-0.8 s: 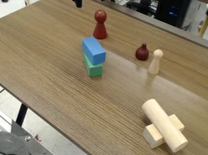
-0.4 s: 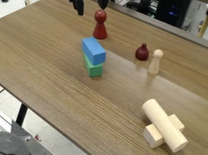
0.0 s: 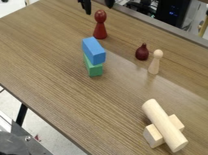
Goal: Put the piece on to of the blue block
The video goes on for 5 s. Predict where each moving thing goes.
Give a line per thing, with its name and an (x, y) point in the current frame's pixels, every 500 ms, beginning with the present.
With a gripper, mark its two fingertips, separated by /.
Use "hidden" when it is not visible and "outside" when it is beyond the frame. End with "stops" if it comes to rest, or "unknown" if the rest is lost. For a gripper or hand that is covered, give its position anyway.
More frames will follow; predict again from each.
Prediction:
red wooden pawn: (100, 25) (100, 25) (100, 25) (100, 25) (101, 25) (101, 24) (102, 16) (97, 5) (89, 7) (93, 22) (95, 30)
black robot gripper: (89, 14)/(110, 8) (93, 12)/(113, 6) (92, 14)/(111, 10) (91, 18)/(110, 16) (93, 19)/(109, 18) (95, 17)/(108, 16) (95, 9)/(109, 7) (90, 2)/(104, 1) (81, 0)/(96, 0) (84, 14)/(101, 13) (85, 22)/(104, 21)

